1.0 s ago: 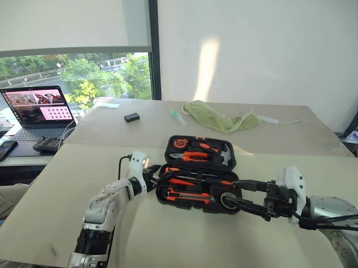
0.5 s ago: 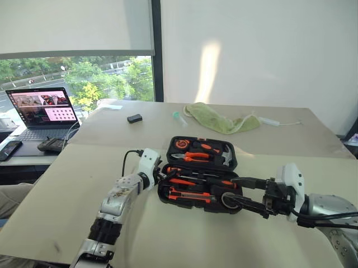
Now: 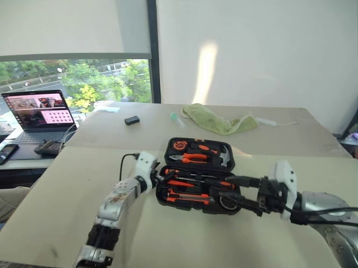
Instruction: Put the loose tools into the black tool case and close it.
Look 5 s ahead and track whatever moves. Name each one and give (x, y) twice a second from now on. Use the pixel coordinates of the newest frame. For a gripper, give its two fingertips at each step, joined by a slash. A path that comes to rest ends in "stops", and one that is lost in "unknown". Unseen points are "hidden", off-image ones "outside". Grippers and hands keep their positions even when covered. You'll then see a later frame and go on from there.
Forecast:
black tool case: (199, 175) (199, 175) (197, 175) (196, 166) (196, 172) (196, 184) (197, 181) (197, 175) (198, 170) stops
left gripper: (164, 178)/(175, 173) (174, 143)/(175, 145) (175, 147)/(175, 150) (164, 138)/(165, 140) (157, 142)/(158, 144) (151, 151)/(152, 152) (161, 152)/(162, 155) (173, 158)/(175, 166) (184, 165)/(188, 176) (186, 166)/(191, 178) (186, 166)/(191, 178)
right gripper: (225, 179)/(219, 193) (223, 147)/(222, 149) (220, 154)/(220, 156) (229, 149)/(228, 151) (229, 173)/(229, 175) (227, 206)/(226, 208) (226, 203)/(223, 206) (223, 196)/(216, 200) (221, 188)/(209, 194) (219, 186)/(206, 192) (217, 185)/(205, 191)

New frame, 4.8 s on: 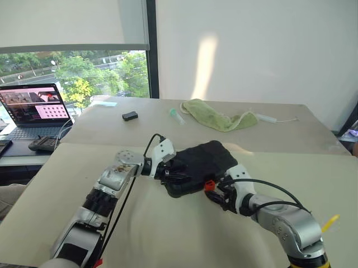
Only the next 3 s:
left gripper: (186, 166)/(191, 178) (186, 166)/(190, 178) (185, 165)/(190, 178) (186, 167)/(190, 178) (186, 169)/(192, 179) (187, 171)/(192, 179) (157, 180)/(166, 192)
right gripper: (217, 186)/(205, 192) (216, 184)/(205, 189) (215, 182)/(206, 187) (215, 180)/(207, 185) (215, 180)/(210, 185) (208, 183)/(207, 186) (246, 194)/(233, 205)

